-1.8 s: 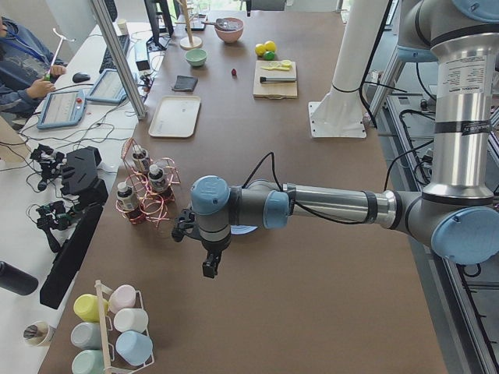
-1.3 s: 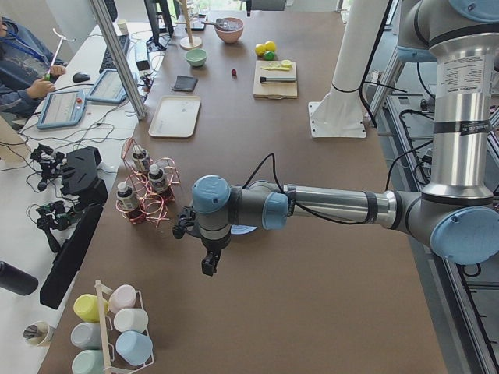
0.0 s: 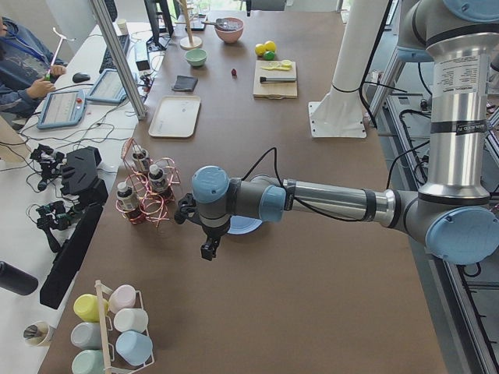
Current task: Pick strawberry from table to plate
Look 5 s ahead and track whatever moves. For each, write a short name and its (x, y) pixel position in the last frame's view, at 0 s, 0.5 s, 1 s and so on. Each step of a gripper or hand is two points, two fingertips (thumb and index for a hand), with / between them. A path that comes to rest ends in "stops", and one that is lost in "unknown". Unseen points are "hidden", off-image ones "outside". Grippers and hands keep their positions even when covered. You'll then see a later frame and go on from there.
blue plate: (239, 210) (239, 210) (239, 210) (239, 210) (239, 210) (239, 210) (239, 209) (239, 206) (233, 185) (231, 164) (233, 143)
robot's left gripper: (212, 255)/(225, 230) (205, 248)/(219, 224) (201, 236)/(216, 212) (194, 237)/(208, 214) (201, 244)/(212, 223) (215, 241)/(225, 222) (218, 239)/(227, 222) (222, 230)/(224, 228) (219, 216)/(220, 215) (219, 185)/(219, 184) (223, 161)/(223, 161)

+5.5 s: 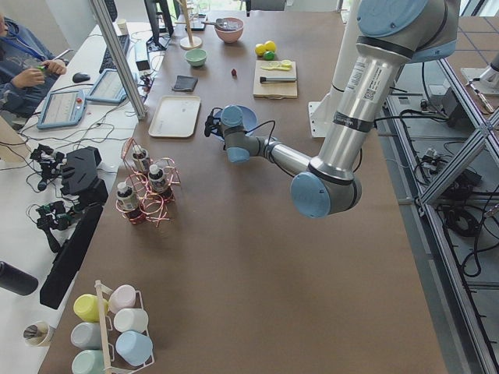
hand on the left: (38, 69)/(44, 72) (24, 50)/(25, 49) (9, 30)/(7, 25) (6, 25)/(3, 19) (7, 26)/(3, 19) (8, 27)/(4, 20) (10, 27)/(4, 20) (10, 27)/(5, 21) (11, 27)/(6, 21) (8, 26)/(4, 20) (6, 25)/(2, 19)
robot's left gripper: (228, 144)/(228, 143) (233, 134)/(233, 133) (234, 132)/(234, 132) (235, 131)/(235, 130) (233, 136)/(236, 125) (223, 149)/(228, 133) (205, 185)/(215, 167) (192, 225)/(206, 204) (201, 260)/(214, 235) (203, 266)/(214, 241) (204, 266)/(214, 240)
robot's right gripper: (248, 18)/(247, 12) (248, 18)/(247, 12) (248, 18)/(247, 12) (248, 18)/(247, 12) (244, 17)/(243, 11) (239, 17)/(237, 12) (231, 35)/(232, 30) (231, 58)/(233, 51) (229, 68)/(231, 60) (232, 73)/(233, 64) (234, 76)/(234, 68)

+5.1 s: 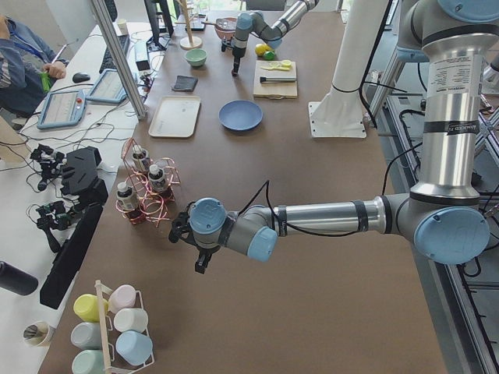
red strawberry: (234, 72) (233, 76) (231, 79) (232, 85) (235, 96) (238, 106) (240, 114) stops
hand on the left: (5, 25)/(2, 19) (7, 27)/(2, 21) (9, 29)/(3, 24) (15, 36)/(11, 34) (26, 51)/(26, 51) (37, 66)/(41, 68) (41, 66)/(47, 69) (30, 41)/(34, 42) (8, 22)/(12, 14) (20, 27)/(24, 24) (36, 44)/(41, 47)
robot's left gripper: (204, 266)/(214, 240) (204, 265)/(214, 240) (204, 266)/(215, 240) (207, 266)/(216, 241) (208, 266)/(217, 241) (209, 266)/(218, 241) (209, 266)/(218, 241) (209, 266)/(218, 241) (212, 269)/(220, 243) (216, 278)/(224, 252) (220, 276)/(230, 250)
robot's right gripper: (234, 76)/(234, 69) (233, 75)/(234, 72) (231, 77)/(232, 74) (232, 89)/(234, 87) (238, 104)/(240, 102) (236, 113)/(238, 110) (239, 116)/(242, 113) (237, 116)/(242, 110) (229, 104)/(235, 96) (224, 83)/(229, 75) (222, 56)/(225, 48)

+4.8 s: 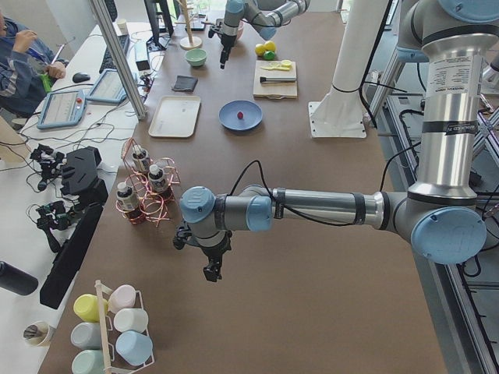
hand on the left: (31, 33)/(37, 36) (42, 60)/(47, 63) (47, 71)/(52, 74) stops
robot's right gripper: (222, 68)/(226, 60) (227, 38)/(227, 30) (237, 16)/(234, 7) (242, 8)/(240, 0) (249, 10)/(247, 3) stops

